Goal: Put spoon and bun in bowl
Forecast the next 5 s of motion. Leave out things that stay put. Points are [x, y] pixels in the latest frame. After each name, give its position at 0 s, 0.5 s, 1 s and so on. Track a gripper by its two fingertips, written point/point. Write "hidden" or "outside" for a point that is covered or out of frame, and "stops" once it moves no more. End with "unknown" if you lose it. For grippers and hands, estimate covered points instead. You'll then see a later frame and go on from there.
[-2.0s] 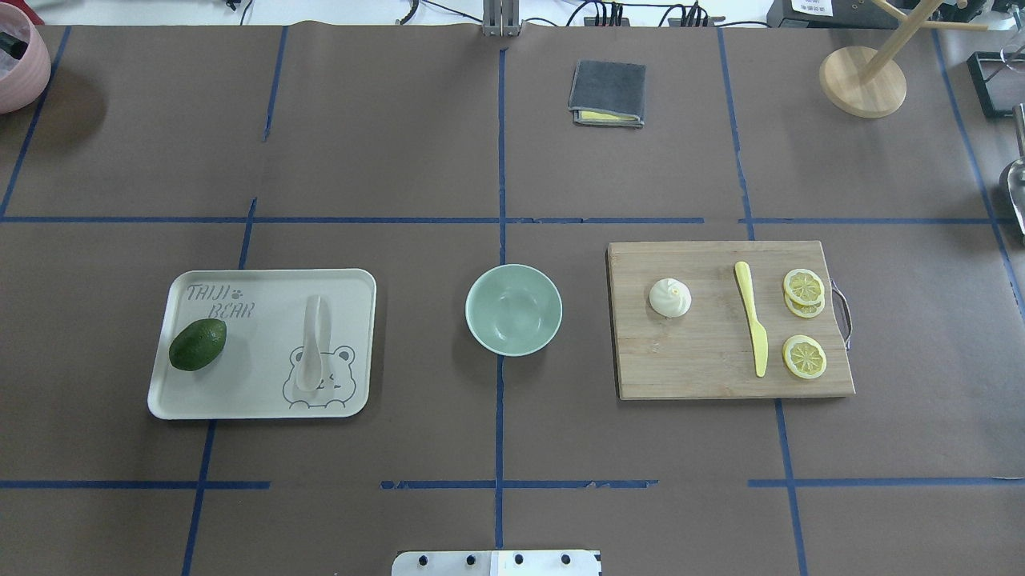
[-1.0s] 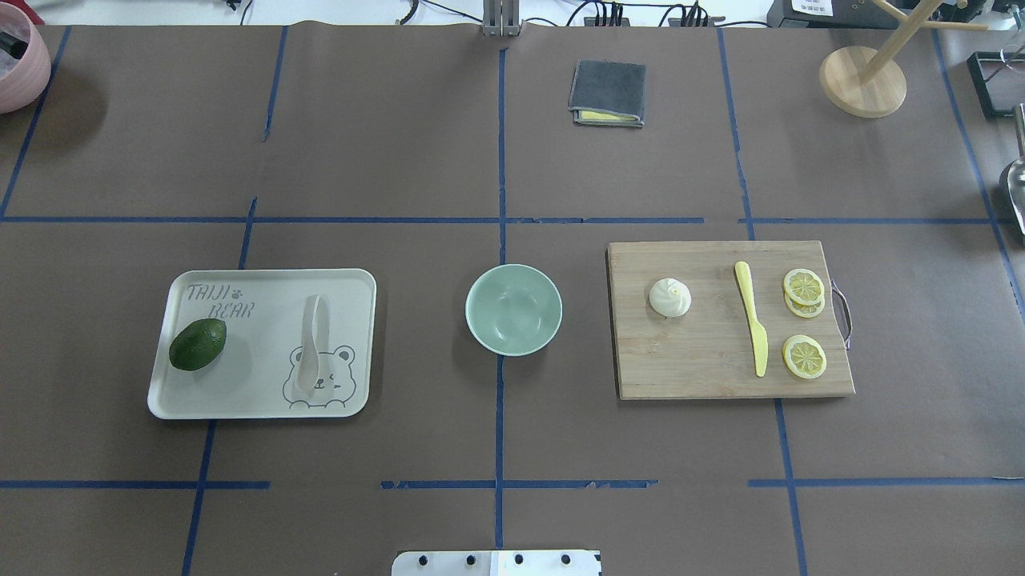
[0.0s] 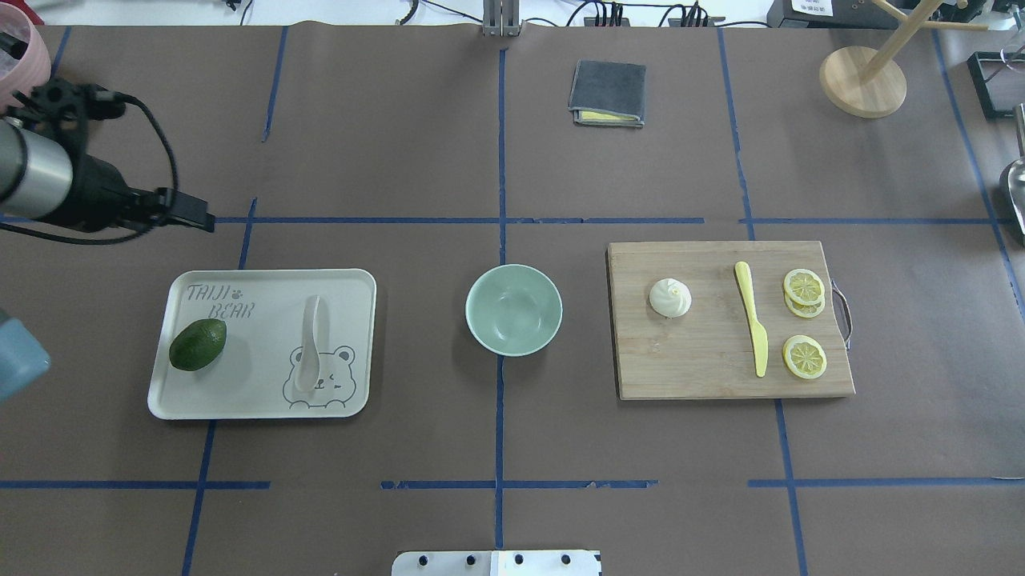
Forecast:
white ceramic spoon: [311, 346] [311, 346] [311, 346] [311, 346] [310, 345] [307, 344] [306, 341] [328, 278] [401, 262] [460, 278] [495, 298]
robot's left gripper: [145, 222]/[206, 223] [247, 281]/[302, 277] [277, 310]/[326, 306] [289, 318]/[331, 314] [293, 321]/[329, 318] [304, 322]/[318, 321] [305, 313]/[315, 312] [310, 246]/[321, 244] [383, 229]/[393, 223] [438, 253]/[448, 246] [476, 275]/[485, 268]
robot's right gripper: outside outside outside outside outside outside outside [970, 152]/outside [841, 185]/[901, 192] [745, 235]/[805, 241] [682, 269]/[740, 271]

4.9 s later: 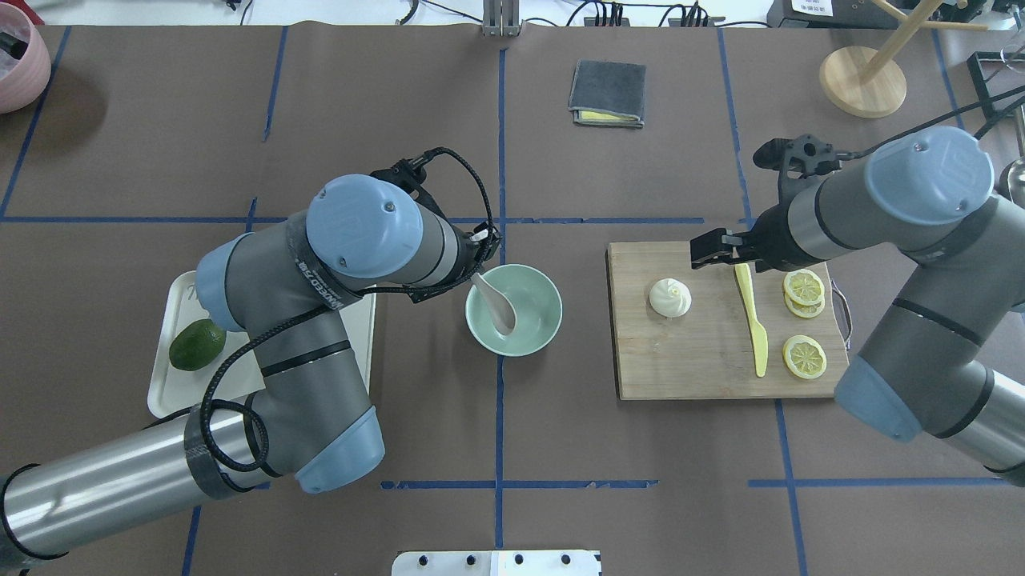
white steamed bun: [669, 298] [669, 298] [669, 298] [669, 298] [669, 298] [667, 298] [666, 298] [644, 274] [575, 253] [522, 272] [532, 306]
robot's left gripper: [467, 272]/[477, 265] [484, 276]/[493, 269] [477, 271]/[493, 260] [454, 264]/[504, 227] [447, 249]/[498, 210] [442, 244]/[495, 205] [428, 227]/[482, 187] [353, 191]/[413, 154] [226, 170]/[297, 149] [143, 158]/[219, 149] [116, 146]/[195, 142]
robot's right gripper: [698, 263]/[757, 266] [661, 276]/[720, 278] [653, 280]/[711, 283] [642, 277]/[698, 279] [647, 280]/[692, 282] [665, 283]/[672, 283] [666, 281]/[669, 281] [651, 257]/[653, 257] [581, 236]/[584, 236] [521, 252]/[523, 252] [501, 259]/[534, 263]

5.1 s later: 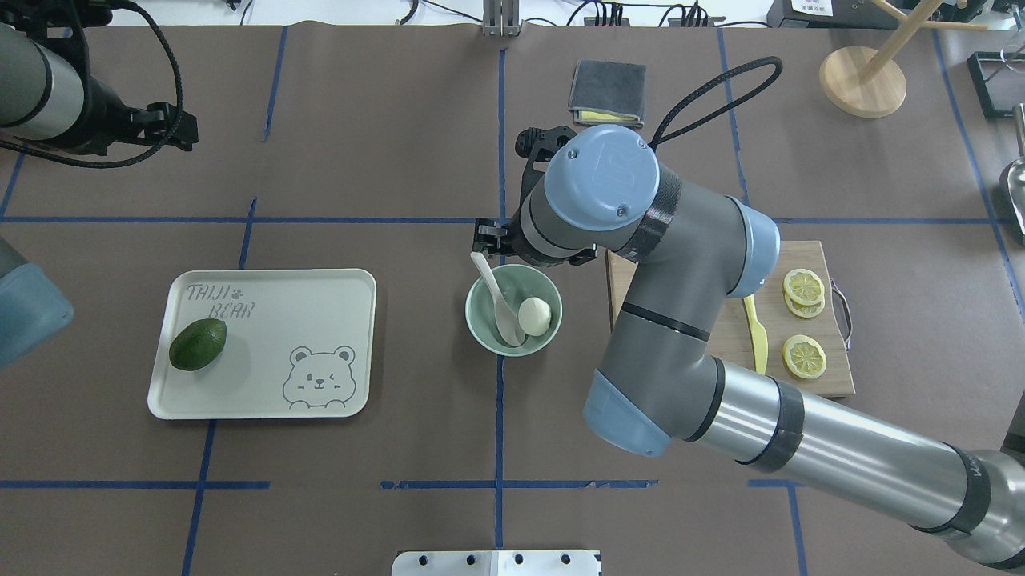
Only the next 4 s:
robot's left gripper: [105, 145]/[185, 142] outside/[79, 132] outside outside outside outside outside stops
robot's right gripper: [497, 253]/[544, 259] [567, 213]/[635, 218] [737, 167]/[805, 162] [928, 176]/[992, 165] outside outside outside outside outside

